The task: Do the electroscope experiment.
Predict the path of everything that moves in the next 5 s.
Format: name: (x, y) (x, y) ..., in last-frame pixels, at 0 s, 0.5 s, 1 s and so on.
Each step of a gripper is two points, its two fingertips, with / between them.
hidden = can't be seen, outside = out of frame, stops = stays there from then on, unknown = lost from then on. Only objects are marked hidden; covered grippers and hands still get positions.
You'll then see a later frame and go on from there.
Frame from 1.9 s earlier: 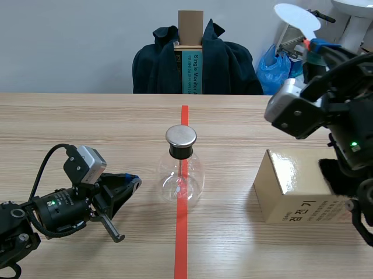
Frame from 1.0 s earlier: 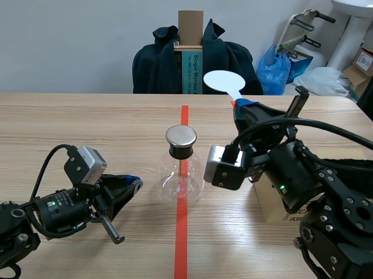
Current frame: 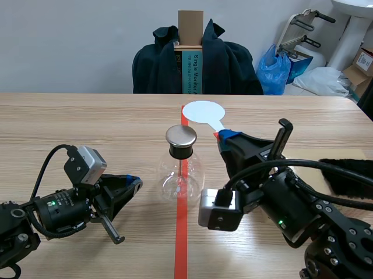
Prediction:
white round paddle with red-taped handle: (207, 116) (189, 124) (182, 133) (203, 126) (223, 119) (233, 115) (196, 126) (182, 132) (205, 124) (227, 117) (243, 114)
robot's right gripper: (221, 136)/(221, 135) (207, 147)/(208, 146) (202, 156)/(202, 155) (210, 149)/(210, 148) (236, 137)/(237, 136) (242, 136)/(242, 135) (213, 148)/(213, 147) (202, 155)/(202, 154) (209, 150)/(210, 149) (241, 136)/(241, 135) (254, 133)/(254, 132)

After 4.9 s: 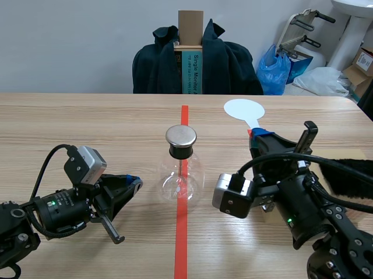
white round paddle with red-taped handle: (246, 113) (229, 117) (204, 123) (194, 127) stops
robot's right gripper: (254, 133)/(255, 132) (240, 136)/(241, 136) (218, 145)/(218, 144) (210, 150)/(210, 149) stops

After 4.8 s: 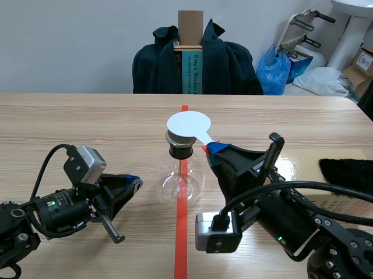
white round paddle with red-taped handle: (192, 128) (192, 128) (192, 128) (226, 118) (236, 116) (211, 122) (189, 129) (212, 120) (245, 114) (218, 120) (198, 126)
robot's right gripper: (210, 150)/(210, 149) (210, 150)/(210, 149) (210, 150)/(210, 149) (238, 137)/(238, 136) (253, 133)/(253, 133) (222, 143)/(222, 142) (208, 151)/(208, 150) (226, 141)/(226, 141) (253, 133)/(253, 132) (235, 138)/(235, 137) (209, 150)/(209, 150)

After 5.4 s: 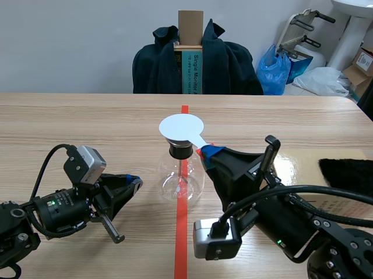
white round paddle with red-taped handle: (185, 131) (188, 129) (207, 121) (234, 107) (266, 90) (303, 69) (340, 48) (352, 59) (327, 118) (306, 166) (304, 169)
robot's left gripper: (138, 181)/(138, 181) (138, 181)/(138, 181) (138, 181)/(138, 181) (138, 181)/(138, 181) (138, 181)/(138, 181) (138, 181)/(138, 181) (120, 181)/(120, 181) (98, 165)/(98, 165) (88, 130)/(88, 130) (57, 163)/(105, 226) (32, 167)/(80, 227)
robot's right gripper: (204, 153)/(204, 153) (204, 153)/(204, 153) (222, 143)/(222, 142) (245, 135)/(245, 134) (287, 74)/(288, 73) outside outside outside (337, 176)/(338, 175) (317, 191)/(317, 191) (317, 195)/(318, 194)

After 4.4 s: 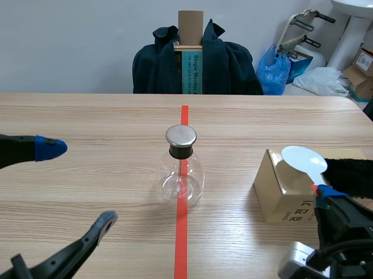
white round paddle with red-taped handle: (307, 165) (305, 168) (303, 171) (302, 173) (302, 174) stops
robot's left gripper: (61, 153)/(107, 210) (32, 163)/(81, 224) (44, 164)/(92, 228) (38, 124)/(92, 189) stops
robot's right gripper: (321, 190)/(322, 189) (316, 195)/(316, 194) (315, 196)/(315, 194) (310, 205)/(327, 183) (314, 219)/(343, 183) (324, 236)/outside (338, 145)/outside (309, 125)/(354, 67) (277, 124)/(322, 74) (258, 160)/(300, 111) (256, 146)/(297, 91)

